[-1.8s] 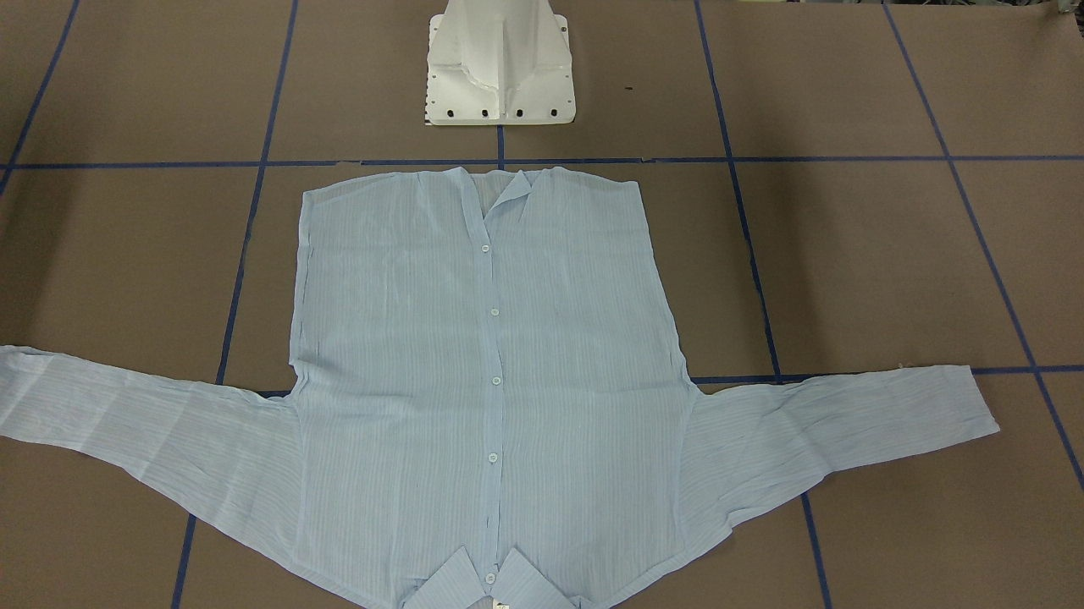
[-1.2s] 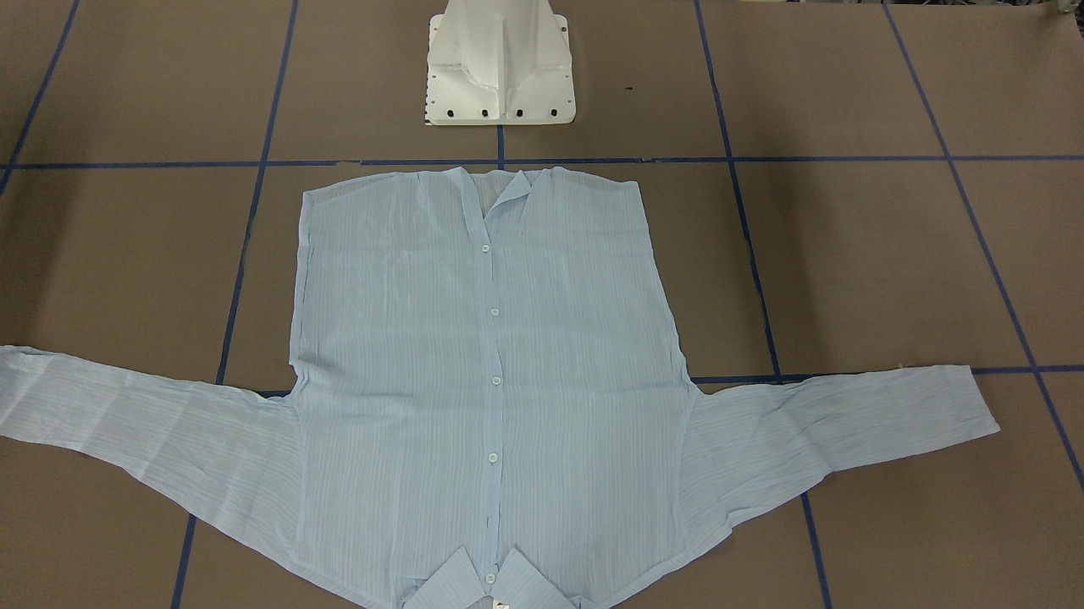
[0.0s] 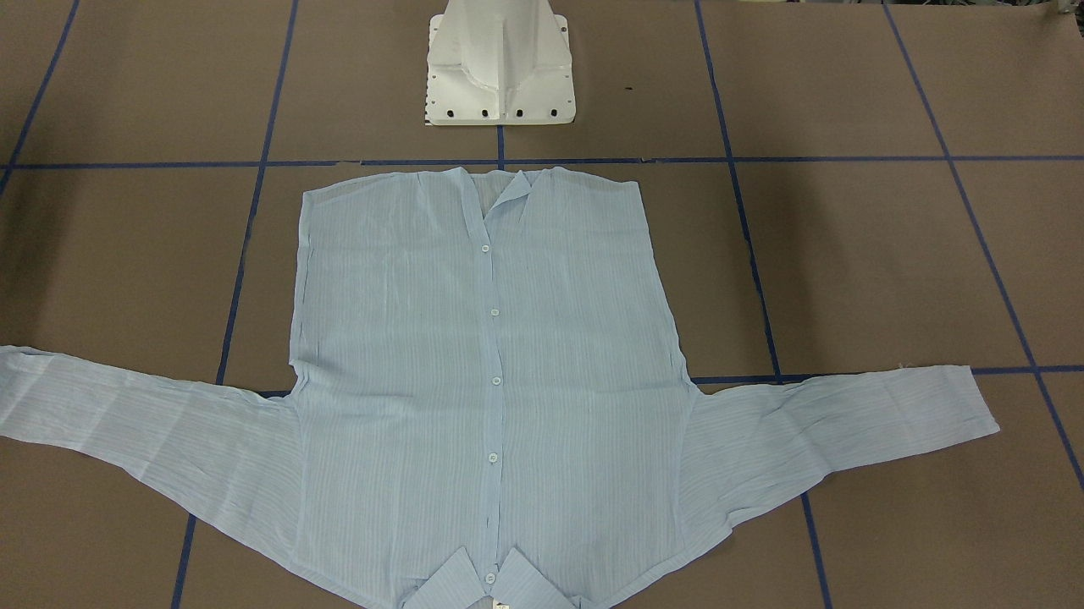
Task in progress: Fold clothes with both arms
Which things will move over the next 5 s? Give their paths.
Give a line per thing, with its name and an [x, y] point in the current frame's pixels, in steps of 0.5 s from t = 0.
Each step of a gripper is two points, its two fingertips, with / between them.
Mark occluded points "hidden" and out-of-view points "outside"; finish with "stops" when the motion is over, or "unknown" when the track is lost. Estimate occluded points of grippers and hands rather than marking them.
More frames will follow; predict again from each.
light blue button-up shirt: [481, 398] [481, 398] [481, 398] [481, 398] [481, 398] [481, 398] [505, 398] [520, 397] [524, 397] stops
robot's right gripper: outside outside outside [10, 358]/outside [10, 363]/outside [21, 361]/outside [15, 364]/outside outside [67, 375]/[65, 376] [307, 374]/[305, 375] [507, 377]/[506, 378]

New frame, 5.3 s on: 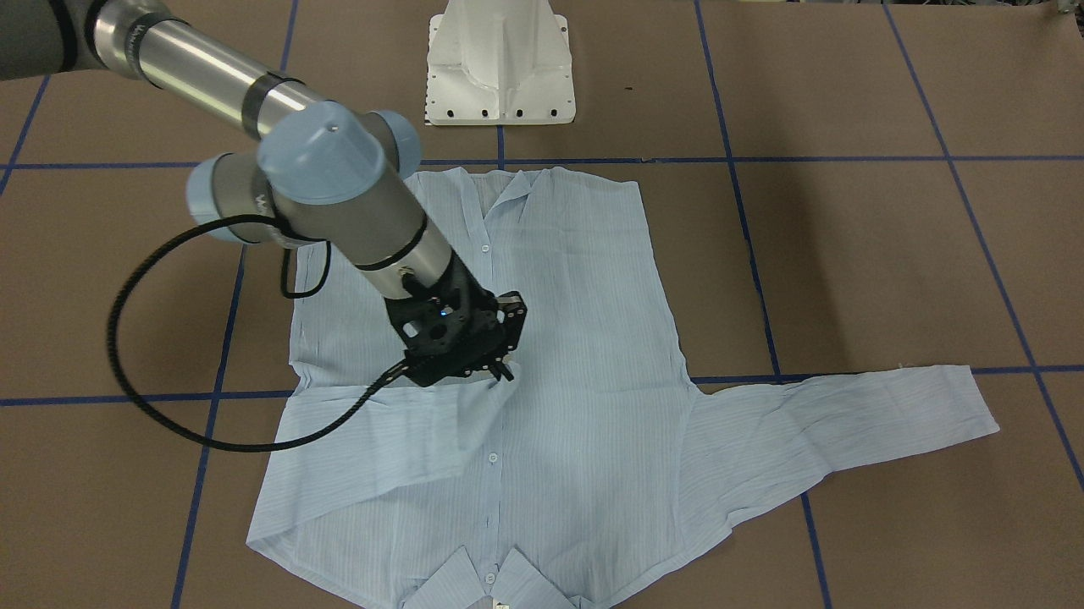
robot's left gripper: outside outside outside outside [1078, 310]/[1018, 305] [1028, 337]/[973, 342] [1009, 375]/[961, 381] [993, 378]/[953, 384] [981, 374]/[945, 378] stops
robot's right gripper: [552, 380]/[550, 381] [567, 381]/[566, 382] [632, 367]/[611, 377] [651, 342]/[592, 367] [581, 324]/[513, 338] [436, 318]/[362, 328] [385, 316]/[311, 327] stops

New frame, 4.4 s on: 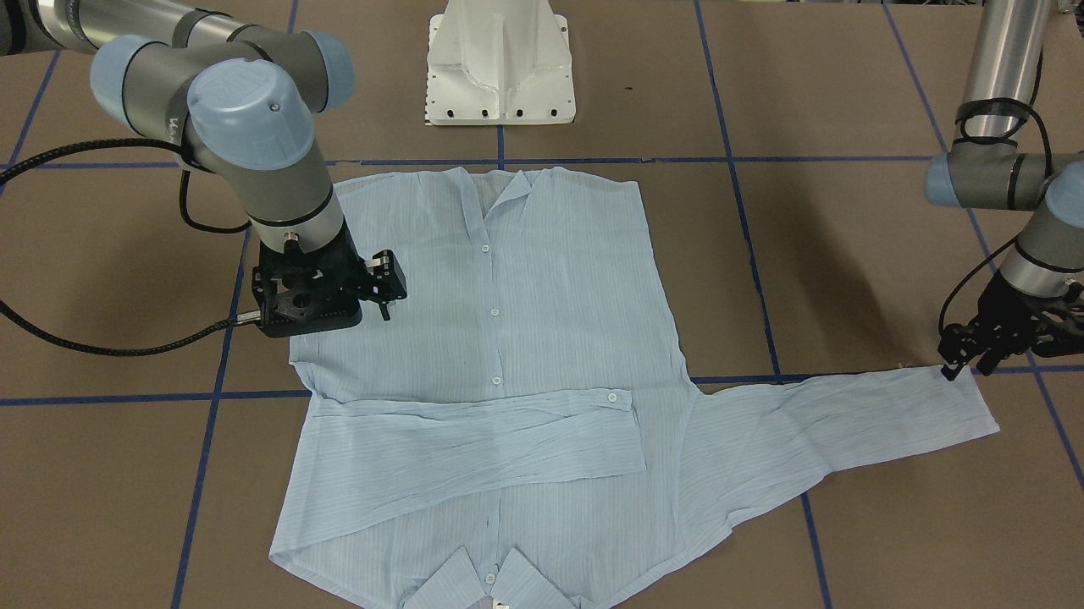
light blue button-up shirt: [534, 394] [534, 394] [534, 394] [534, 394] [534, 394] [533, 394] [529, 394] [513, 395] [502, 395] [497, 395] [492, 394]
robot's left gripper: [977, 373]/[946, 377] [975, 373]/[947, 377] [974, 373]/[949, 377] [971, 375]/[953, 377] [965, 376]/[957, 377] [954, 377]/[953, 377] [918, 393]/[917, 393] [787, 418]/[786, 418] [575, 408]/[574, 409] [527, 412]/[526, 413] [491, 414]/[491, 415]
robot's right gripper: [385, 315]/[311, 326] [384, 315]/[311, 326] [384, 316]/[310, 327] [383, 316]/[309, 327] [381, 317]/[308, 327] [377, 317]/[304, 328] [325, 330]/[248, 341] [219, 337]/[139, 352] [162, 339]/[79, 356] stops

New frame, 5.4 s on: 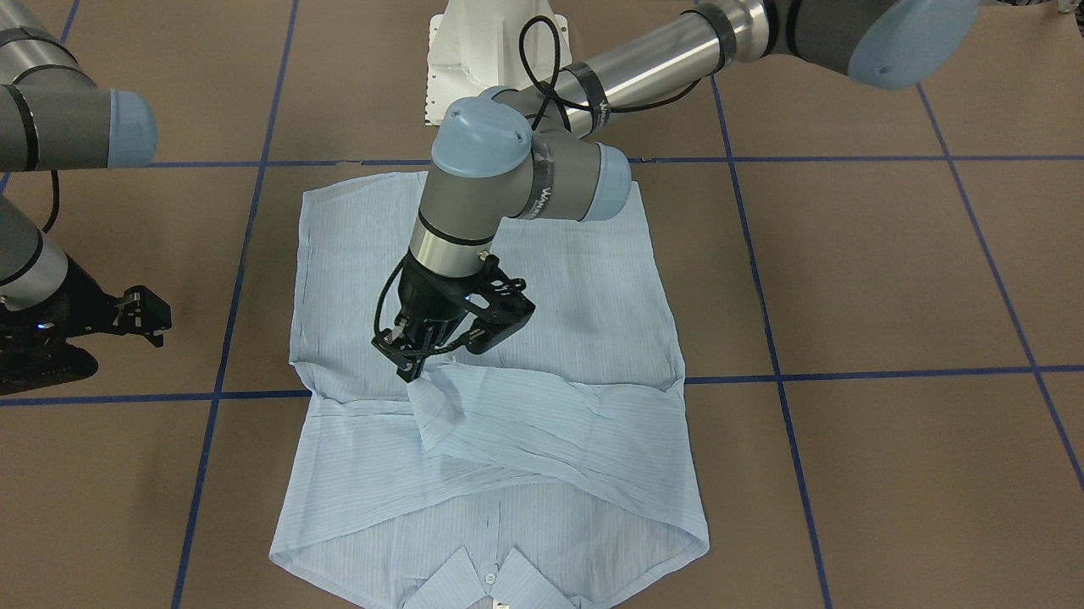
robot's left gripper: [412, 377]/[407, 379] [450, 356]/[401, 370] [530, 334]/[475, 348] [628, 269]/[573, 271] [646, 231]/[593, 228] stops
robot's right gripper: [158, 341]/[76, 358] [163, 341]/[80, 358] [179, 324]/[97, 338] [270, 255]/[199, 263] [317, 212]/[258, 219] [323, 200]/[267, 206] [328, 200]/[275, 205] [327, 201]/[285, 205] [323, 201]/[294, 204] stops

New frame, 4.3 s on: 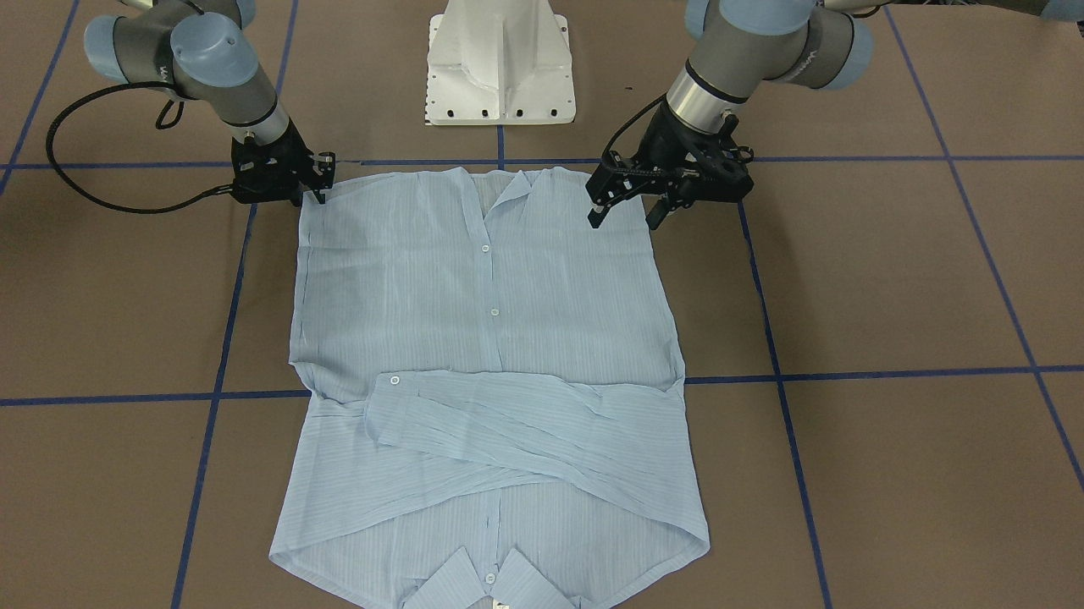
robot's left gripper: [646, 228]/[593, 226] [643, 227]/[590, 225] [640, 226]/[587, 223] [641, 227]/[588, 225] [648, 217]/[598, 217] [645, 195]/[598, 196] [643, 191]/[603, 193] [639, 193]/[610, 195] [641, 196]/[615, 198] [639, 196]/[617, 199] [629, 198]/[629, 198]

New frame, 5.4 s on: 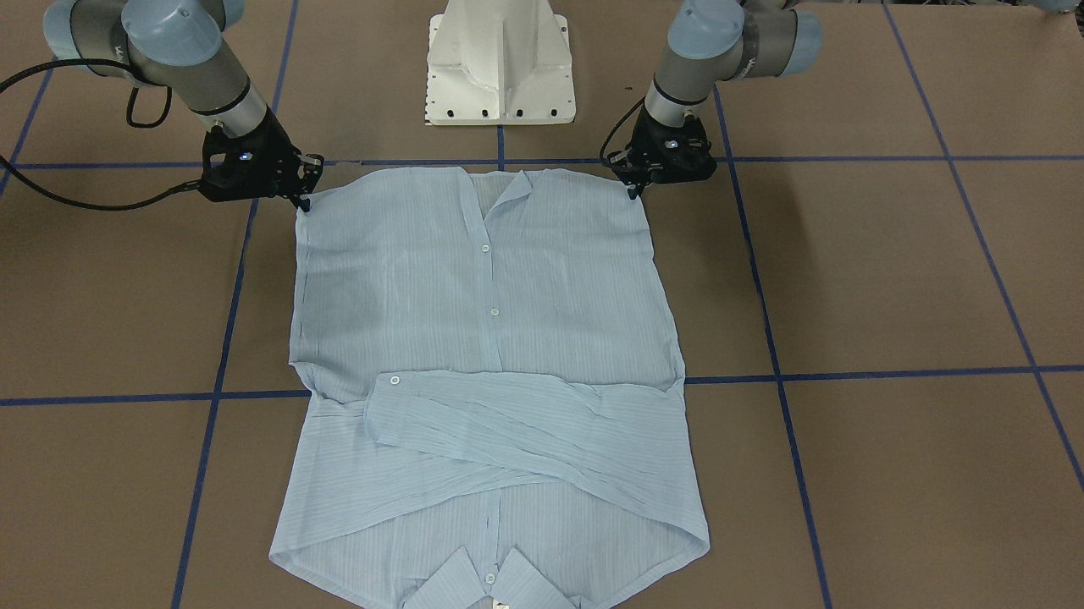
light blue button-up shirt: [490, 394] [490, 397] [490, 399] [490, 403] [490, 411] [491, 419] [491, 432] [491, 448] [491, 463] stops
robot's left gripper: [631, 197]/[631, 197] [635, 190]/[635, 190] [639, 195]/[639, 195] [643, 201]/[643, 201] [648, 207]/[648, 207] [656, 221]/[656, 221] [668, 263]/[668, 263] [682, 322]/[682, 322] [697, 394]/[697, 394] [708, 428]/[708, 428] [715, 454]/[715, 455]
robot's right gripper: [307, 208]/[306, 208] [305, 212]/[305, 212] [296, 218]/[295, 218] [285, 224]/[284, 224] [280, 231]/[280, 231] [279, 251]/[278, 251] [256, 303]/[256, 303] [225, 347]/[225, 347] [234, 408]/[233, 408] [256, 458]/[255, 458] [263, 498]/[263, 498]

